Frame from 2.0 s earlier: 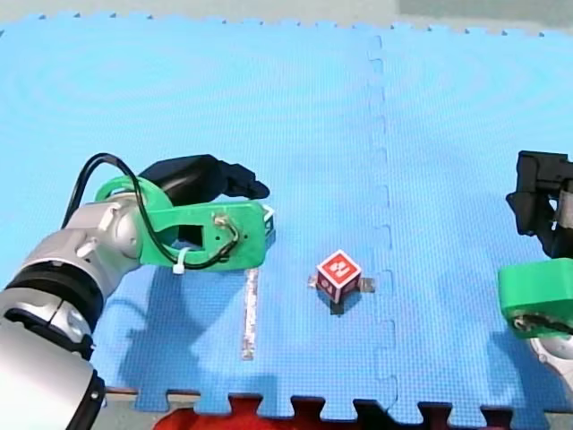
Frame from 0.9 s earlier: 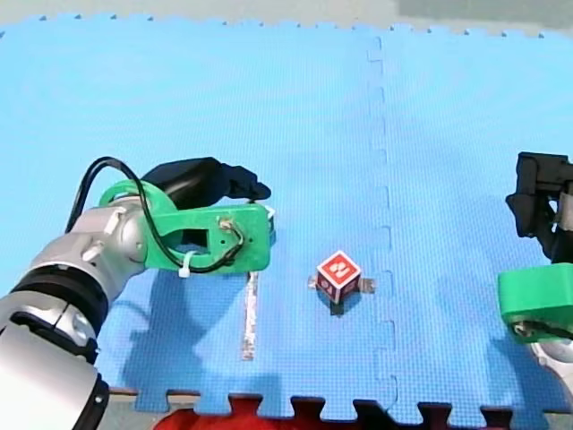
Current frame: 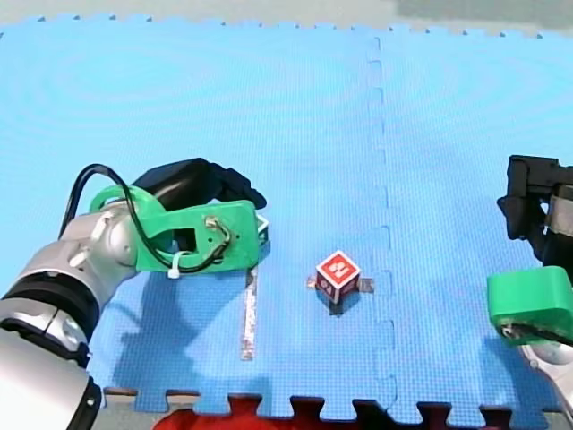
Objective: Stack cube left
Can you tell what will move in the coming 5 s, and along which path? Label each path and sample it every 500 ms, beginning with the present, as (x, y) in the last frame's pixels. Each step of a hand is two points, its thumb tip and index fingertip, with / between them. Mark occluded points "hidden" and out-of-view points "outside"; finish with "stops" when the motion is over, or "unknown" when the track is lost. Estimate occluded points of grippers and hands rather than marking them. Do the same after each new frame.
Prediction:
green cube with white markings: (249, 235) (251, 238) (246, 258) stops
left robot hand: (241, 254)/(264, 205) (239, 252)/(262, 211) (229, 243)/(258, 232) (230, 239)/(262, 228) (259, 242)/(268, 170) (256, 248)/(262, 162) (240, 268)/(255, 180) (230, 285)/(250, 210) (236, 290)/(254, 234) (241, 290)/(259, 234) (242, 291)/(260, 223)

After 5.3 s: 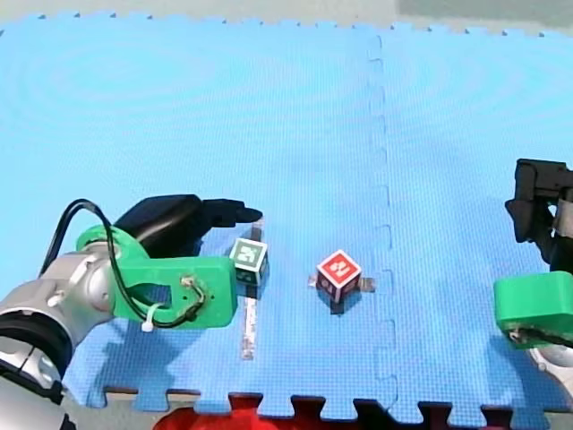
green cube with white markings: (249, 262) (249, 262) (248, 267) (249, 269) (262, 223) (272, 188) (300, 190) (320, 206) (329, 224) (338, 240) (341, 249)
left robot hand: (243, 291)/(261, 216) (244, 290)/(263, 224) (247, 289)/(263, 244) (248, 289)/(264, 250) (257, 244)/(279, 203) (265, 211)/(292, 168) (293, 214)/(322, 170) (312, 230)/(342, 187) (322, 245)/(352, 207) (330, 259)/(360, 224) (332, 266)/(362, 233)

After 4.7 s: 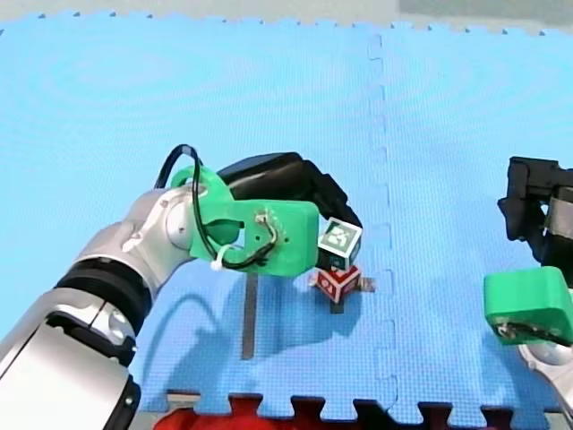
green cube with white markings: (339, 244) (341, 251) (341, 255) (339, 255) stops
left robot hand: (330, 262)/(361, 228) (332, 268)/(363, 236) (333, 272)/(363, 240) (331, 273)/(361, 239) (329, 276)/(360, 241) (329, 276)/(359, 240) (328, 277)/(357, 240) (333, 282)/(360, 216) (338, 281)/(362, 198) (334, 272)/(357, 180) (293, 215)/(324, 104)
right robot hand: (500, 202)/(516, 237) (498, 202)/(514, 238) (498, 202)/(514, 237) (497, 202)/(513, 238) (495, 203)/(510, 239) (494, 204)/(509, 240) (490, 206)/(505, 242) (490, 206)/(505, 242) (490, 206)/(505, 241) (490, 205)/(506, 240) (496, 207)/(511, 241)

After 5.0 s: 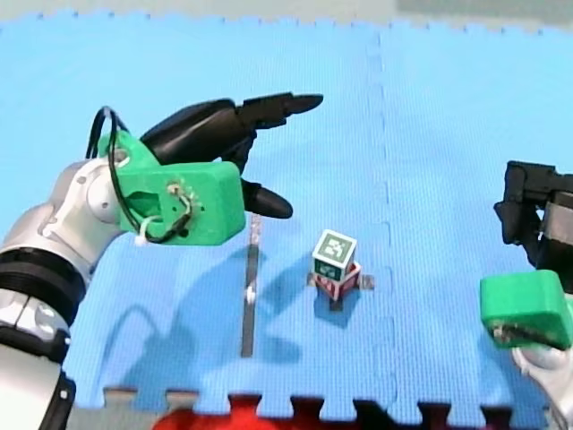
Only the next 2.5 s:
left robot hand: (290, 211)/(321, 99) (266, 208)/(272, 99) (225, 169)/(228, 131) (206, 167)/(202, 122) (205, 163)/(201, 115) (206, 156)/(200, 106)
right robot hand: (496, 207)/(511, 241) (502, 217)/(518, 251) (488, 194)/(505, 222) (485, 185)/(504, 209) (492, 184)/(510, 206) (499, 185)/(517, 207)

